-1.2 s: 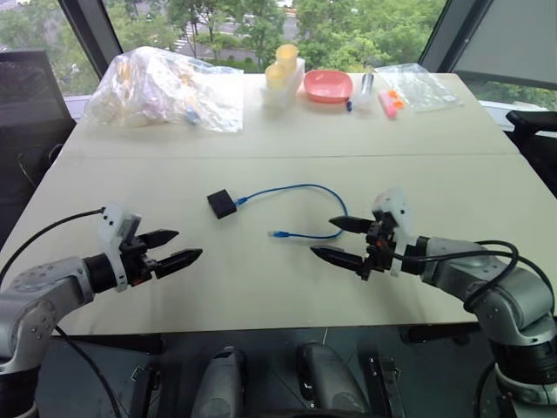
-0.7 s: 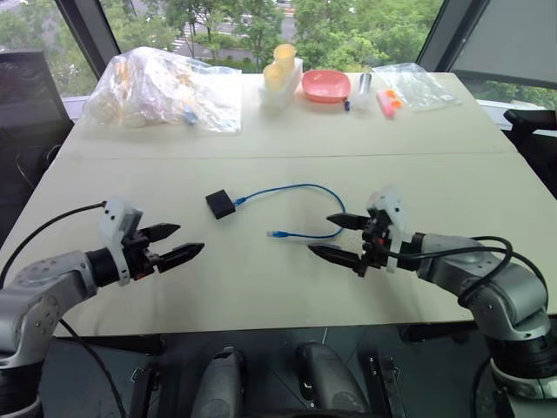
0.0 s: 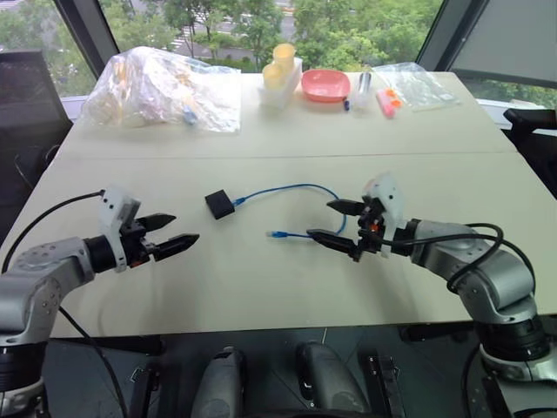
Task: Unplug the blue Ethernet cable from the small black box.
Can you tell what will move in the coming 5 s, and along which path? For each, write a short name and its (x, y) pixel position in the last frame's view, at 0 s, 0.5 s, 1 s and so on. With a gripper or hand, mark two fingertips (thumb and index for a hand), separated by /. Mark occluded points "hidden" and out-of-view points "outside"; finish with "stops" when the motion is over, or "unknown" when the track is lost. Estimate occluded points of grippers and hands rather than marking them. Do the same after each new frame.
small black box: (221, 204) (213, 205) (212, 205) (211, 206) (206, 208) (196, 205) (191, 209) (207, 186) (229, 142) (228, 127) (223, 128)
blue Ethernet cable: (300, 209) (294, 209) (293, 209) (292, 210) (287, 211) (278, 211) (277, 215) (291, 210) (309, 199) (309, 190) (309, 190)
left gripper: (177, 217)/(200, 235) (149, 210)/(168, 236) (138, 220)/(161, 247) (134, 227)/(162, 253) (126, 233)/(157, 257) (110, 244)/(144, 268) (123, 237)/(154, 261) (140, 204)/(165, 225) (165, 159)/(182, 174) (224, 128)/(234, 136) (227, 127)/(232, 132)
right gripper: (326, 204)/(305, 231) (253, 184)/(247, 217) (235, 190)/(233, 220) (236, 191)/(234, 215) (231, 189)/(229, 207) (218, 198)/(217, 208) (215, 211)/(215, 215) (234, 190)/(234, 194) (257, 150)/(257, 153) (260, 133)/(260, 136) (257, 135)/(257, 140)
human hand: outside (553, 166)/(555, 170) (549, 167)/(553, 171) (547, 166)/(552, 170) (543, 160)/(548, 165) (529, 155)/(535, 159) (526, 156)/(533, 160) outside outside (547, 165)/(552, 170) (542, 151)/(540, 160)

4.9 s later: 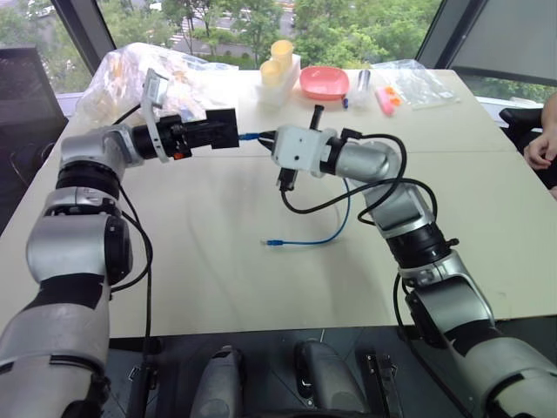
small black box: (223, 129) (221, 128) (223, 130) (231, 131) (229, 130) (227, 129) (211, 111) (226, 136) (241, 160) (253, 180) (251, 180)
blue Ethernet cable: (308, 190) (306, 192) (307, 192) (316, 193) (316, 193) (318, 194) (332, 199) (336, 207) (339, 215) (342, 221) (342, 221)
left gripper: (226, 126)/(232, 133) (227, 128)/(229, 132) (230, 130)/(231, 135) (239, 130)/(240, 136) (237, 130)/(238, 136) (235, 129)/(236, 134) (219, 111)/(220, 117) (234, 135)/(236, 140) (249, 159)/(252, 164) (260, 178)/(264, 183) (258, 178)/(262, 183)
right gripper: (257, 134)/(257, 138) (269, 134)/(264, 148) (275, 128)/(264, 152) (254, 128)/(247, 148) (248, 135)/(245, 151) (249, 140)/(248, 146) (272, 150)/(271, 154) (296, 152)/(285, 159) (321, 155)/(299, 164) (339, 157)/(309, 169) (335, 160)/(304, 172)
human hand: (548, 159)/(547, 167) (521, 137)/(514, 141) (509, 138)/(497, 134) (509, 138)/(497, 134) (509, 138)/(497, 134) (509, 139)/(498, 134) (511, 138)/(500, 135) (512, 139)/(503, 138) (513, 140)/(507, 141) (515, 140)/(511, 144) (518, 142)/(515, 145)

